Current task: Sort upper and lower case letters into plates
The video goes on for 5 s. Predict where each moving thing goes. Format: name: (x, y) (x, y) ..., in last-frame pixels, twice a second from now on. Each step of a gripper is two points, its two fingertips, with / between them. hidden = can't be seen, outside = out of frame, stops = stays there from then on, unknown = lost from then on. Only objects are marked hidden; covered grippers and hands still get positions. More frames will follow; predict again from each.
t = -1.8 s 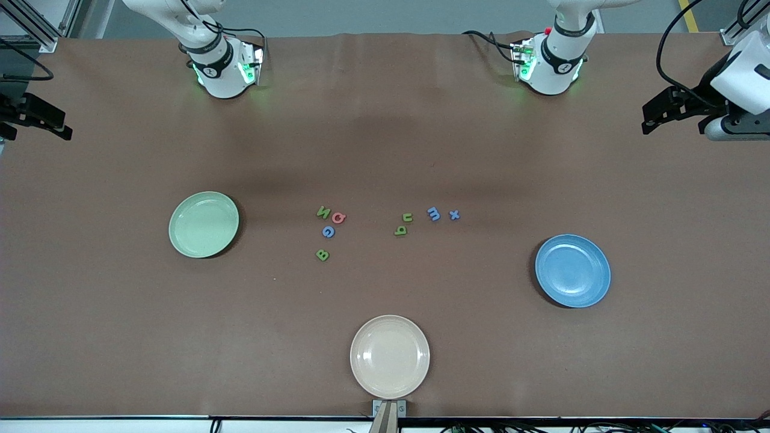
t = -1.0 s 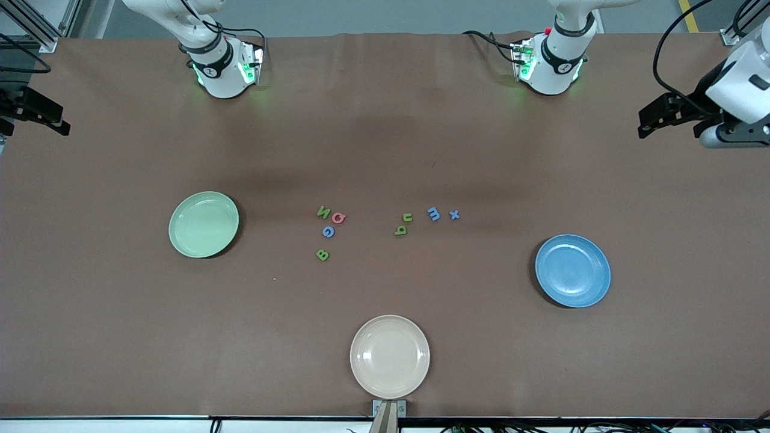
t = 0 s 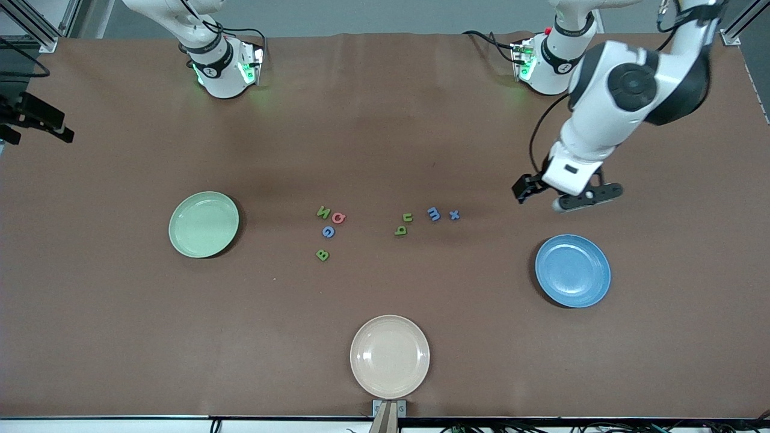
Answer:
robot's left gripper: (521, 201)/(556, 192) (468, 217)/(496, 204) (442, 223)/(466, 212) (444, 223)/(462, 213) (444, 222)/(460, 212) (447, 221)/(454, 216) (494, 253)/(501, 247) (560, 267)/(567, 262) (567, 279)/(577, 270) (537, 276)/(559, 255) (460, 245)/(482, 225)
robot's right gripper: (23, 141)/(72, 139) (86, 186)/(127, 189) (183, 200)/(216, 216) (244, 223)/(267, 248) (291, 234)/(314, 257) (306, 245)/(325, 263) (315, 251)/(331, 264) (318, 252)/(330, 262) (309, 255)/(319, 261) (241, 249)/(252, 253) (205, 228)/(216, 231)

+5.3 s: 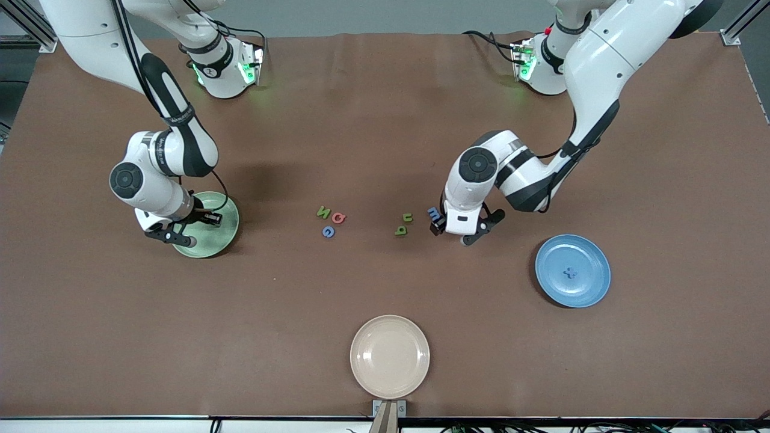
robot's left gripper: (439, 231)/(459, 215) (427, 222)/(443, 209) (428, 222)/(441, 212) (435, 230)/(442, 225) (512, 265)/(519, 259) (561, 268)/(568, 262) (574, 270)/(581, 264) (576, 277)/(582, 271) (572, 282)/(582, 272) (559, 283)/(581, 261) (486, 253)/(510, 232)
robot's right gripper: (208, 221)/(219, 224) (205, 220)/(215, 222) (195, 219)/(219, 224) (229, 212)/(258, 225) (278, 210)/(305, 225) (319, 216)/(343, 231) (321, 223)/(340, 235) (322, 227)/(338, 236) (326, 230)/(335, 236) (305, 239)/(314, 244) (254, 232)/(264, 236)

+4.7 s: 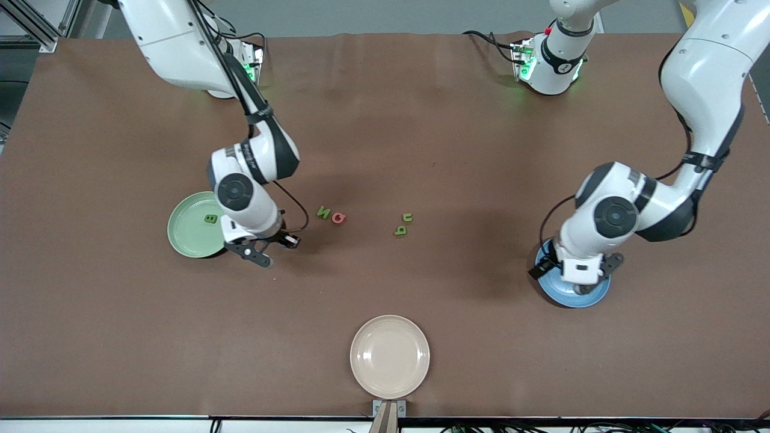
robot's left gripper: (535, 271)/(558, 249) (449, 237)/(474, 217) (407, 235)/(424, 212) (399, 242)/(404, 217) (398, 240)/(400, 217) (396, 241)/(398, 220) (396, 244)/(398, 224) (396, 240)/(397, 232) (419, 259)/(420, 251) (472, 278)/(475, 269) (546, 275)/(550, 267)
robot's right gripper: (279, 240)/(289, 244) (234, 227)/(245, 229) (208, 222)/(219, 223) (204, 219)/(215, 221) (198, 221)/(208, 222) (199, 221)/(210, 223) (200, 219)/(211, 220) stops

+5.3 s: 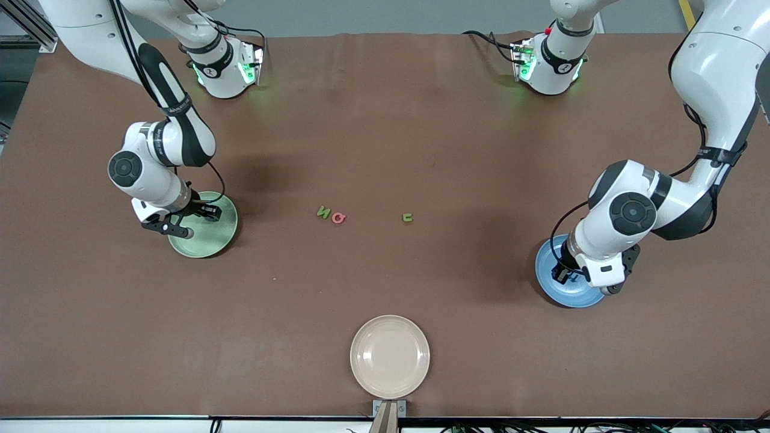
robot's left gripper: (558, 272)/(562, 264) (580, 278)/(584, 271) (573, 278)/(578, 271) (568, 283)/(584, 261) (548, 280)/(566, 254) (469, 254)/(487, 228) (419, 236)/(432, 212) (400, 231)/(408, 209) (403, 229)/(410, 208) (404, 226)/(409, 210) (413, 233)/(415, 225)
robot's right gripper: (201, 214)/(217, 218) (191, 213)/(220, 219) (216, 212)/(245, 224) (287, 201)/(313, 218) (304, 207)/(326, 221) (308, 209)/(327, 219) (312, 209)/(330, 219) (317, 212)/(326, 217) (299, 218)/(308, 223) (239, 222)/(249, 225) (211, 222)/(222, 225)

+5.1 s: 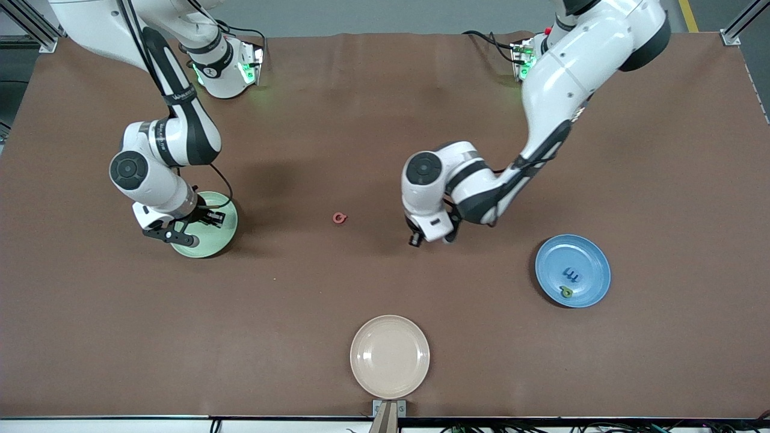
robot's left gripper: (420, 240)/(422, 231) (504, 271)/(509, 263) (567, 271)/(573, 263) (570, 270)/(576, 262) (573, 272)/(578, 265) (569, 280)/(584, 258) (569, 293)/(588, 266) (589, 271)/(624, 248) (601, 248)/(645, 233) (638, 200)/(688, 189) (683, 152)/(739, 148)
robot's right gripper: (209, 223)/(219, 225) (196, 221)/(206, 223) (199, 219)/(209, 220) (201, 218)/(211, 220) (202, 217)/(212, 219) (202, 217)/(212, 218) (202, 217)/(212, 218) (201, 216)/(213, 218) (191, 214)/(220, 218) (215, 216)/(244, 225) (281, 212)/(306, 229)

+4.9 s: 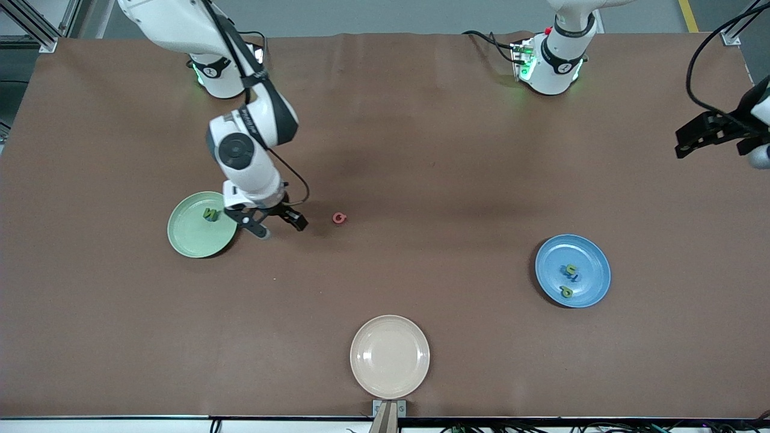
robot's left gripper: (678, 156)/(734, 152) (670, 146)/(723, 144) (666, 149)/(718, 146) (666, 153)/(718, 151) (666, 155)/(719, 153) (667, 156)/(719, 153) (667, 155)/(719, 153) (666, 156)/(718, 154) (666, 158)/(718, 156) (663, 168)/(715, 165) (663, 168)/(715, 166)
robot's right gripper: (272, 211)/(298, 227) (318, 213)/(339, 231) (329, 213)/(344, 226) (334, 212)/(346, 223) (334, 215)/(342, 222) (273, 225)/(283, 231) (216, 216)/(227, 220) (198, 216)/(209, 219) stops

